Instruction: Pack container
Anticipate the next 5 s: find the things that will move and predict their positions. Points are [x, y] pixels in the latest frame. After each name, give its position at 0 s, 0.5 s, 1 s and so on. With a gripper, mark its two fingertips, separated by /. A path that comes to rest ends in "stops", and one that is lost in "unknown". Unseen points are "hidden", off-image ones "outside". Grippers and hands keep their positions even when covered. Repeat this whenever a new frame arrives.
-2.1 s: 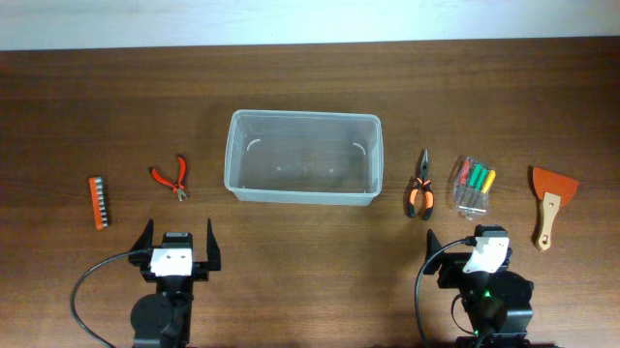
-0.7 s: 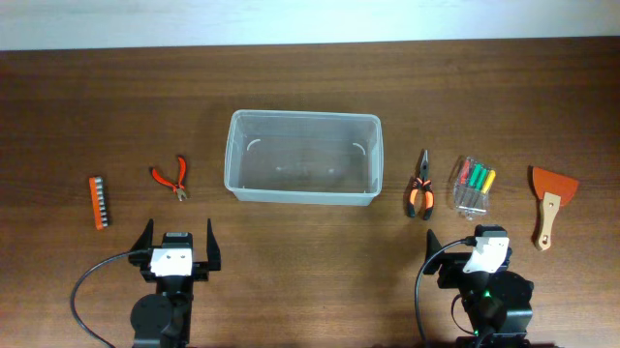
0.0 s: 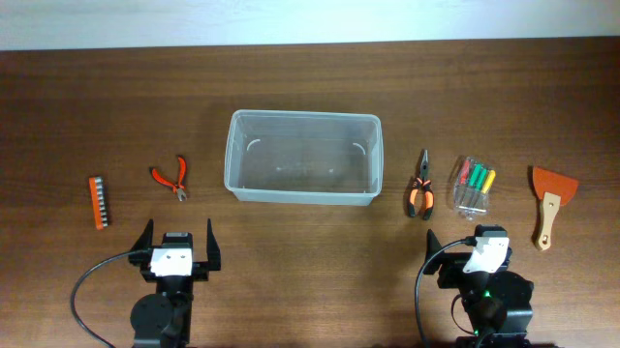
robot's left gripper: [154, 221]/[207, 221] [154, 221]/[207, 221] [160, 220]/[213, 223] [181, 223]/[230, 230] [140, 200]/[197, 198] [124, 163]/[180, 160] [139, 172]/[190, 169] stops
robot's right gripper: [431, 232]/[478, 231] [431, 232]/[478, 231] [431, 232]/[478, 231] [426, 233]/[473, 230] [436, 208]/[489, 201] [437, 186]/[488, 179] [500, 182]/[548, 202] [528, 183]/[573, 203] [519, 185]/[562, 204] [525, 199]/[567, 219] [523, 195]/[562, 211]

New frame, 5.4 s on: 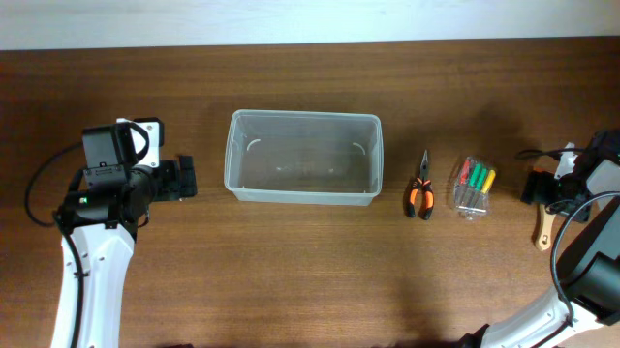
robot's right gripper: [524, 197]/[560, 210] [522, 200]/[559, 215] [528, 217]/[562, 236] [528, 217]/[562, 237] [534, 210]/[567, 229] [525, 198]/[557, 210] [522, 195]/[554, 207] [523, 196]/[554, 206] [523, 196]/[558, 204] [521, 198]/[557, 207] [540, 208]/[573, 216]

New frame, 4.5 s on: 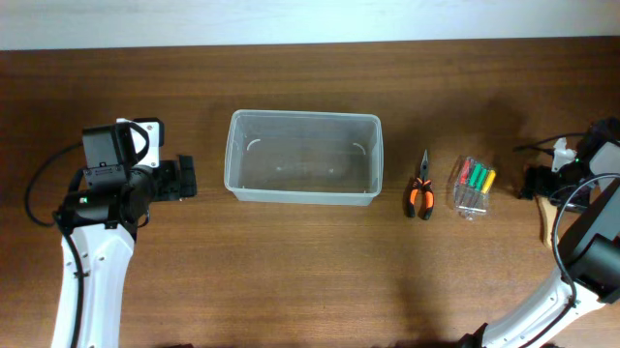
robot's right gripper: [521, 198]/[557, 207] [540, 208]/[573, 216] [539, 207]/[571, 212] [538, 203]/[570, 206] [525, 200]/[560, 211] [526, 200]/[558, 211] [532, 198]/[553, 205] [532, 198]/[553, 205] [529, 196]/[556, 206] [529, 196]/[555, 203] [530, 199]/[563, 208]

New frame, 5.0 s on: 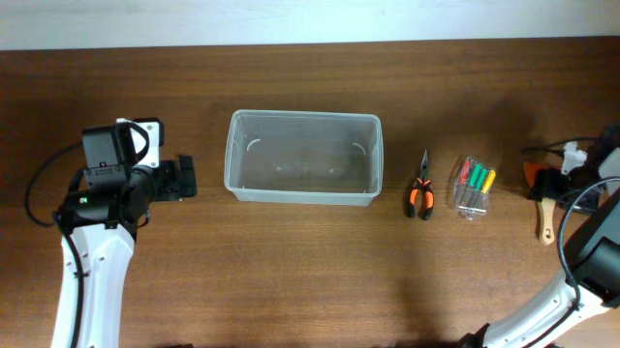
orange scraper with wooden handle: [546, 195] [549, 196] [551, 196] [552, 195] [551, 192] [550, 189] [552, 180] [535, 150] [425, 86] [308, 120] [316, 146]
robot's right gripper: [530, 199]/[563, 208] [538, 202]/[562, 209] [540, 202]/[560, 208] [542, 201]/[556, 205] [538, 197]/[556, 203] [538, 193]/[553, 198] [539, 193]/[551, 197] [546, 151]/[557, 155] [409, 85]/[419, 82] [305, 123]/[309, 114] [315, 151]/[319, 134]

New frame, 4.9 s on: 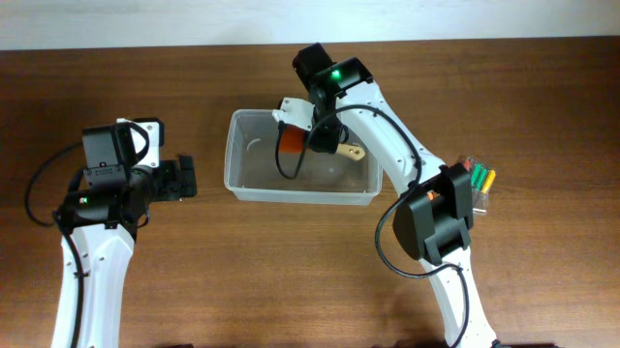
clear pack of colored screwdrivers: [474, 187] [474, 187] [474, 187] [474, 187] [472, 186] [468, 184] [466, 182] [465, 182] [466, 180] [466, 164] [450, 136]
robot's right gripper: [316, 149]/[319, 137] [319, 142]/[329, 120] [472, 67]/[514, 63] [472, 137]/[510, 149] [446, 176]/[483, 192] [447, 182]/[477, 195] [450, 180]/[472, 190] [450, 180]/[472, 190] [450, 180]/[472, 190] [458, 160]/[480, 170] [438, 132]/[461, 138]

